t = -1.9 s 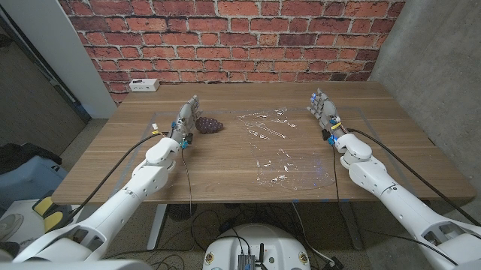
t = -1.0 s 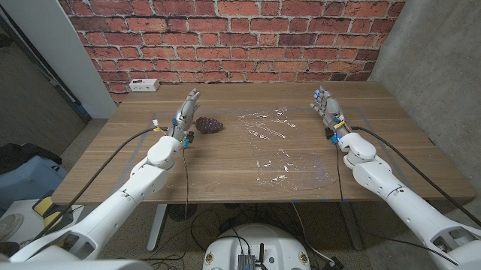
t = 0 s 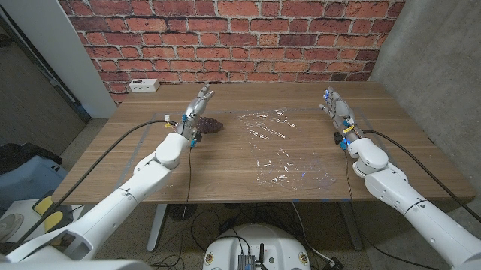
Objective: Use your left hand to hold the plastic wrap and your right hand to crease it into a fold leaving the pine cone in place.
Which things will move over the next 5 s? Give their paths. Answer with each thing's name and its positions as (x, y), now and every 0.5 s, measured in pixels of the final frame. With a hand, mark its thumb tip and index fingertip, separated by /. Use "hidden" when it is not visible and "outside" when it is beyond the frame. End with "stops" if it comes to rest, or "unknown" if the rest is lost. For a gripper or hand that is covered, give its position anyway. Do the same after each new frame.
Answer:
left robot hand: (213, 92)/(207, 84) (219, 93)/(214, 84) (225, 94)/(220, 84) (231, 97)/(226, 86) (237, 102)/(232, 90) (242, 106)/(237, 92) (243, 111)/(239, 96) (247, 116)/(243, 102) (251, 123)/(248, 108) (255, 128)/(252, 113) (259, 134)/(257, 118)
right robot hand: (320, 106)/(325, 92) (325, 110)/(329, 96) (330, 114)/(334, 100) (334, 119)/(336, 104) (338, 123)/(338, 108) (342, 126)/(338, 111) (344, 129)/(338, 115) (341, 125)/(340, 117) (340, 127)/(341, 121) (339, 132)/(341, 126) (339, 137)/(342, 130)

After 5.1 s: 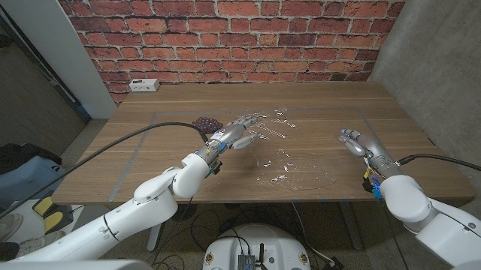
left robot hand: (259, 134)/(258, 119) (262, 139)/(262, 124) (263, 144)/(264, 129) (264, 149)/(265, 134) (263, 154)/(265, 139) (260, 159)/(264, 143) (258, 163)/(262, 147) (256, 166)/(262, 149) (255, 169)/(262, 150) (253, 173)/(264, 150) (252, 177)/(265, 151)
right robot hand: (339, 137)/(342, 130) (338, 142)/(342, 135) (337, 146)/(342, 139) (336, 152)/(340, 146) (336, 158)/(340, 150) (335, 164)/(339, 153) (336, 169)/(338, 155) (335, 171)/(339, 156) (334, 172)/(338, 158) (333, 174)/(336, 160) (332, 176)/(334, 162)

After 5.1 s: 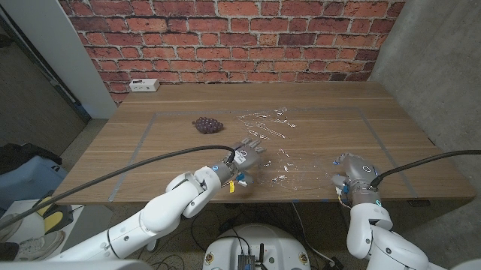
left robot hand: (252, 178)/(265, 151) (252, 181)/(265, 155) (254, 180)/(264, 158) (257, 177)/(264, 161) (258, 174)/(265, 161) (259, 173)/(265, 161) (258, 171)/(265, 160) (257, 166)/(262, 153) (260, 167)/(262, 150) (268, 175)/(265, 152) (268, 174)/(267, 154)
right robot hand: (331, 176)/(334, 163) (331, 179)/(333, 165) (331, 182)/(332, 166) (333, 185)/(331, 170) (332, 185)/(330, 173) (332, 185)/(330, 176) (333, 182)/(331, 176) (336, 173)/(334, 168) (338, 166)/(337, 161) (340, 164)/(338, 158) (339, 158)/(337, 153)

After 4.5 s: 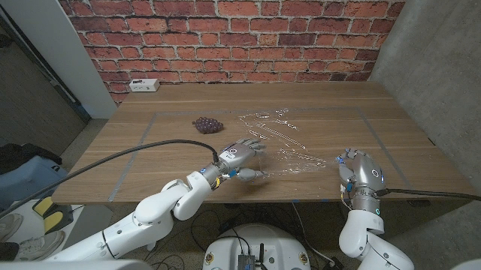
clear plastic wrap: (283, 146) (282, 144) (282, 142) (282, 140) (281, 138) (281, 135) (280, 132) (279, 130) (278, 128) stops
left robot hand: (268, 175)/(265, 152) (268, 174)/(267, 154) (267, 174)/(268, 155) (267, 174)/(270, 157) (265, 164)/(269, 147) (263, 155)/(267, 140) (259, 148)/(261, 136) (254, 141)/(256, 132) (250, 134)/(250, 128) (247, 128)/(246, 123) (243, 123)/(242, 117)
right robot hand: (340, 164)/(338, 158) (339, 158)/(337, 153) (338, 153)/(336, 148) (337, 148)/(335, 143) (335, 145)/(333, 140) (335, 143)/(333, 138) (333, 136)/(330, 131) (329, 129)/(327, 124) (325, 122)/(323, 117) (322, 116)/(319, 111) (320, 109)/(317, 105)

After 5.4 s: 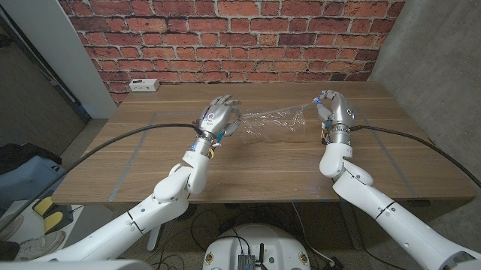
clear plastic wrap: (274, 124) (273, 122) (271, 120) (269, 118) (268, 116) (266, 116) (265, 118) (264, 119) stops
left robot hand: (240, 119)/(240, 113) (239, 114)/(238, 108) (238, 109)/(237, 103) (237, 105)/(235, 100) (234, 103)/(234, 98) (233, 103)/(234, 98) (233, 105)/(233, 100) (232, 107)/(232, 101) (232, 110)/(232, 103) (234, 112)/(234, 104) (233, 114)/(235, 99)
right robot hand: (318, 104)/(315, 100) (315, 100)/(313, 96) (313, 95)/(311, 92) (310, 93)/(308, 89) (307, 93)/(304, 90) (303, 94)/(301, 91) (299, 96)/(297, 93) (296, 98)/(294, 94) (292, 100)/(290, 97) (293, 100)/(291, 97) (292, 102)/(292, 93)

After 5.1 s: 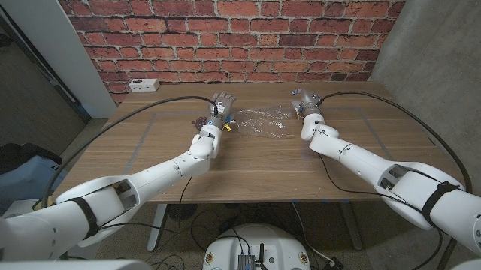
left robot hand: (233, 115)/(235, 98) (237, 114)/(238, 98) (241, 115)/(242, 101) (245, 119)/(245, 106) (247, 123)/(246, 110) (247, 126)/(246, 114) (247, 128)/(246, 117) (251, 131)/(248, 119) (253, 133)/(250, 121) stops
right robot hand: (292, 103)/(292, 92) (292, 103)/(292, 94) (289, 104)/(289, 95) (286, 107)/(286, 98) (285, 112)/(284, 102) (284, 116)/(282, 106) (283, 123)/(282, 111) (282, 127)/(281, 116) (283, 132)/(282, 119) (283, 136)/(284, 121) (288, 140)/(286, 122)

